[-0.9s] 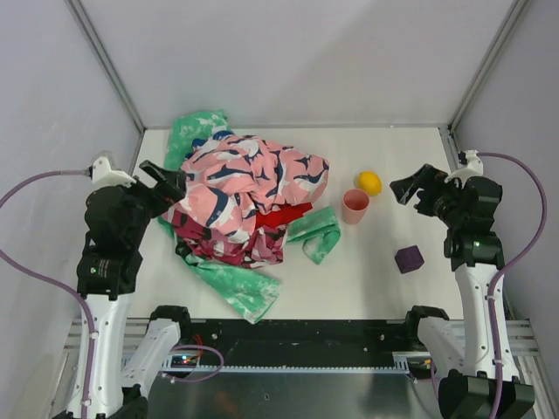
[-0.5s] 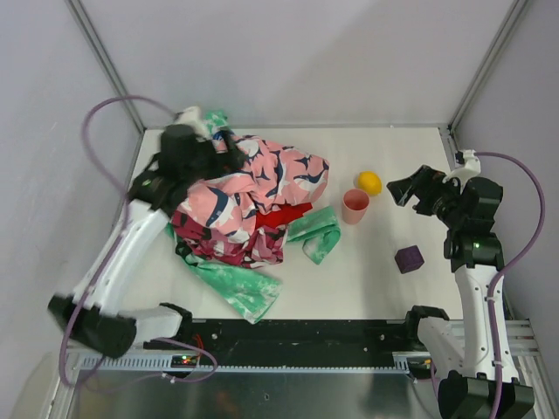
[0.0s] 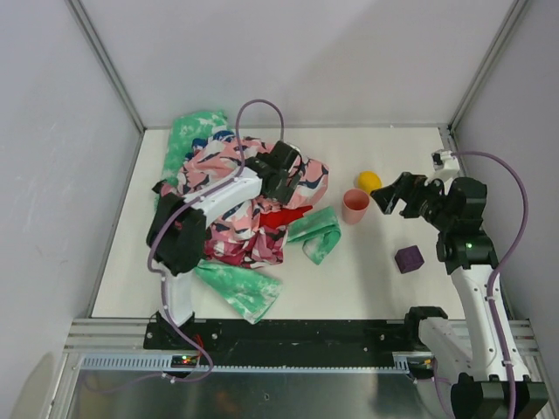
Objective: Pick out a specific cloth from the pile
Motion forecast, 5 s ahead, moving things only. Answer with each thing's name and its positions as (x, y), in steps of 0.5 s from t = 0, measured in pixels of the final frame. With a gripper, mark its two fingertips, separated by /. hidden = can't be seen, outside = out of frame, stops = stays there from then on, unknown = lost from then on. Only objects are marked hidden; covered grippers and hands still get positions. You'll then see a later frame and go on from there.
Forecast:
red cloth: (269, 207) (269, 207) (266, 207) (264, 208) (271, 198) (313, 105) (430, 111) (428, 125) (420, 120) (402, 159) (407, 161)
pink shark-print cloth: (242, 185) (237, 186) (198, 197) (185, 201) (191, 199) (214, 199) (220, 199) stops
left gripper: (286, 201)/(297, 182) (274, 189)/(284, 177) (205, 193)/(215, 182) (182, 195)/(193, 185) (186, 196)/(197, 186) (220, 196)/(233, 188) (252, 156)/(261, 186) (224, 136)/(245, 167) (216, 129)/(240, 162) (219, 133)/(240, 167) (211, 145)/(234, 177)
right gripper: (371, 193)/(386, 214) (352, 202)/(366, 222) (301, 191)/(308, 217) (270, 195)/(276, 221) (264, 167)/(272, 179) (356, 21)/(355, 36) (449, 54)/(446, 67) (445, 64)/(443, 76) (443, 59)/(440, 72) (408, 125)/(423, 134) (426, 128)/(443, 139)

